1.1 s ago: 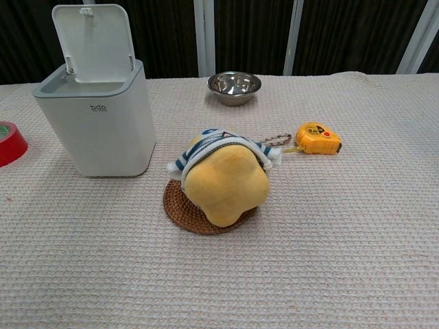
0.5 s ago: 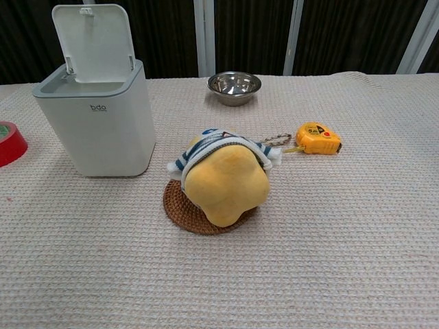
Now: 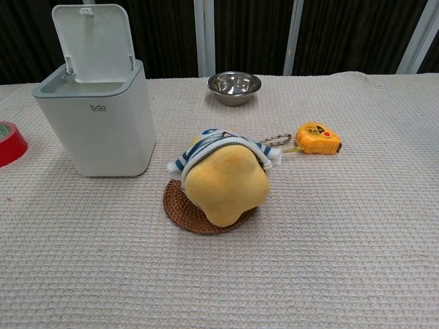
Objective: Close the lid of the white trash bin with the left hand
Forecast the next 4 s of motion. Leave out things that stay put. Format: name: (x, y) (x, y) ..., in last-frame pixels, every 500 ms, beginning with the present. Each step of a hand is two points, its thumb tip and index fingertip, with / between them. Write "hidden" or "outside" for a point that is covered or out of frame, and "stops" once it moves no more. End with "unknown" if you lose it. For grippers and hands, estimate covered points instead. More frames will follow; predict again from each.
white trash bin lid: (95, 43) (95, 43) (95, 43) (95, 43) (88, 52) (86, 71) (89, 77) stops
left robot hand: outside outside outside (83, 15)/(96, 3) (67, 34)/(92, 28) (52, 64)/(85, 70) (53, 77)/(85, 83) (57, 63)/(90, 59) outside

